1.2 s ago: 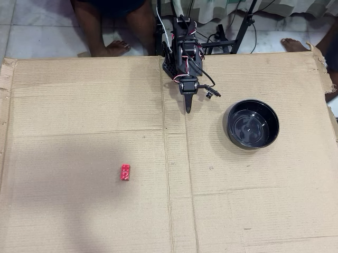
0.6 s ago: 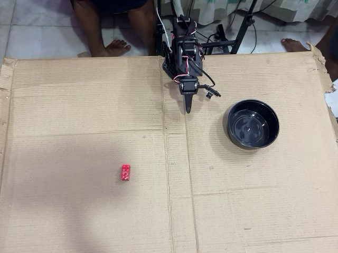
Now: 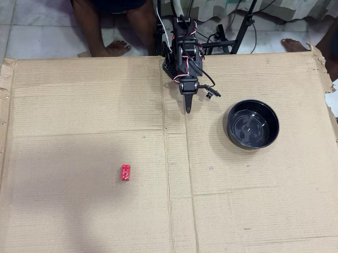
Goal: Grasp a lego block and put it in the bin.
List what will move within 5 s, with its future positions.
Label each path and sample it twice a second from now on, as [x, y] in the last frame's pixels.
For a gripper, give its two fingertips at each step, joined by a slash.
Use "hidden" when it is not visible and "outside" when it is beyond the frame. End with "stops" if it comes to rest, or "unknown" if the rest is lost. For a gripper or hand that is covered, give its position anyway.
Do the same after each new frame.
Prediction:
gripper: [188, 114]/[188, 114] [188, 114]/[188, 114] [191, 114]/[191, 114] [193, 111]/[191, 111] [180, 139]/[160, 135] [149, 169]/[131, 160] [129, 175]/[114, 164] [127, 173]/[113, 163] [126, 173]/[120, 169] [129, 174]/[116, 164] [136, 177]/[124, 169]

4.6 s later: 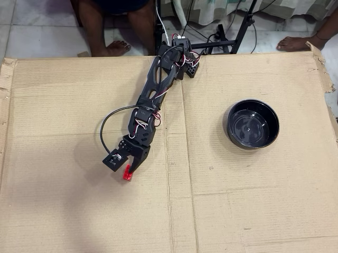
red lego block: [128, 173] [130, 174] [138, 168] [157, 155] [207, 133] [243, 116] [253, 113] [253, 115] [251, 118] stops
gripper: [129, 175]/[116, 164] [136, 177]/[129, 172] [135, 176]/[131, 173] [163, 157]/[158, 155] [212, 132]/[206, 132] [248, 110]/[242, 113] [256, 112]/[251, 115] [258, 110]/[247, 117] [244, 116]/[231, 122] [209, 118]/[196, 121] [194, 118]/[193, 118]

